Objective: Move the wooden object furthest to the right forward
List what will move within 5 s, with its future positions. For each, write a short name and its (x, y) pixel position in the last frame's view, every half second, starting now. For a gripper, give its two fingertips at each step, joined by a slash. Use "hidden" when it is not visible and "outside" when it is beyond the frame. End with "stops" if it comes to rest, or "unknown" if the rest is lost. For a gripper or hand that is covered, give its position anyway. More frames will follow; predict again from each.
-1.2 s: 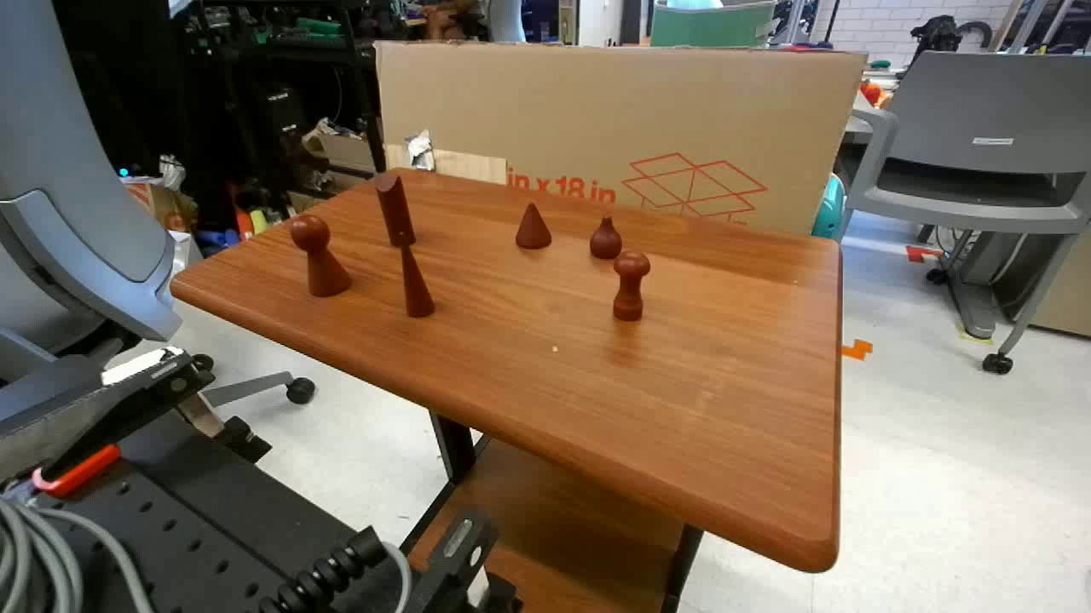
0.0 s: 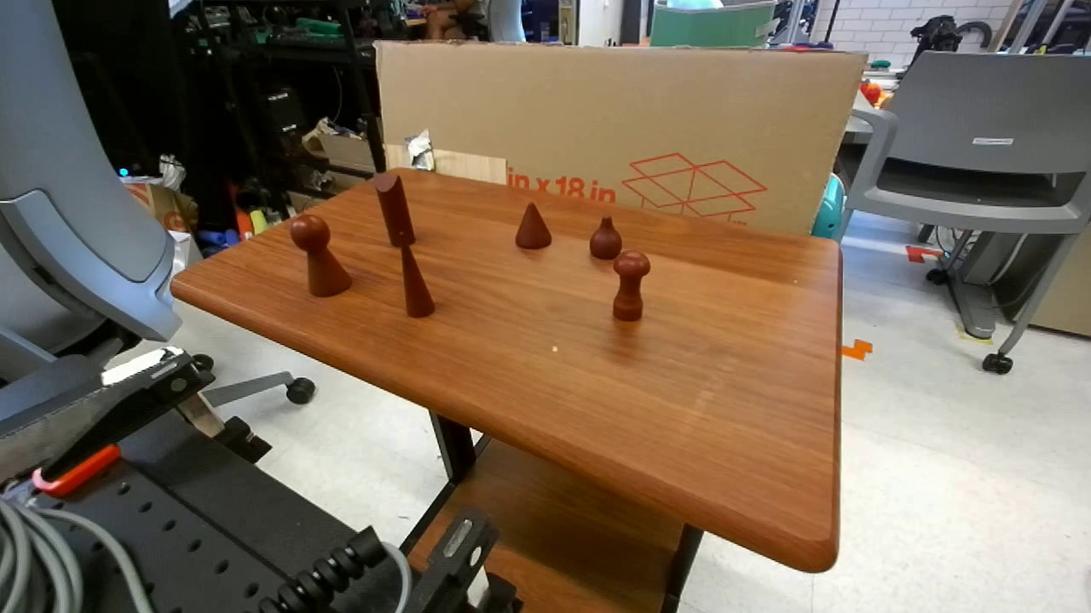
round-headed wooden peg with narrow waist: (631, 286) (631, 286) (631, 286) (631, 286) (631, 286) (631, 286) (631, 284) (633, 276) (635, 269) (642, 292) (652, 313)
gripper: outside outside (694, 101)/(569, 90) (718, 191)/(604, 183) (698, 241)/(589, 229) (685, 282)/(579, 271) (654, 298)/(597, 291) (645, 285)/(610, 279) (656, 270)/(621, 261) (661, 311)/(627, 299) (673, 332)/(640, 317)

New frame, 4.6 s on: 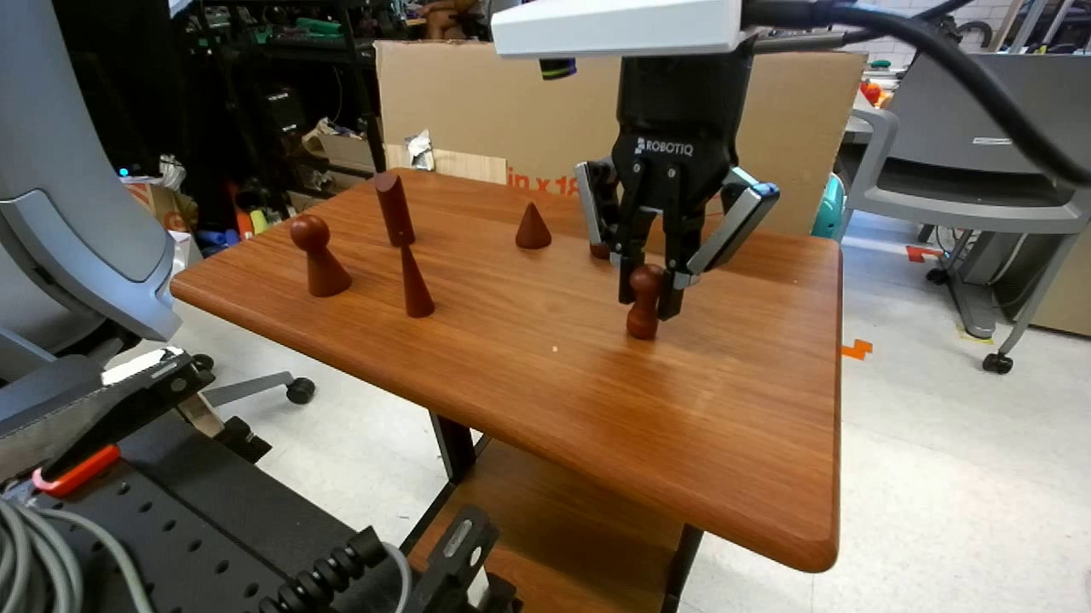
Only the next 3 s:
round-headed wooden peg with narrow waist: (644, 301) (653, 316) (655, 327) (652, 335) stops
gripper: (665, 318)/(631, 305) (673, 334)/(640, 319) (675, 349)/(641, 331) (668, 356)/(637, 336) (678, 364)/(630, 331) (722, 297)/(630, 250) (698, 142)/(587, 125)

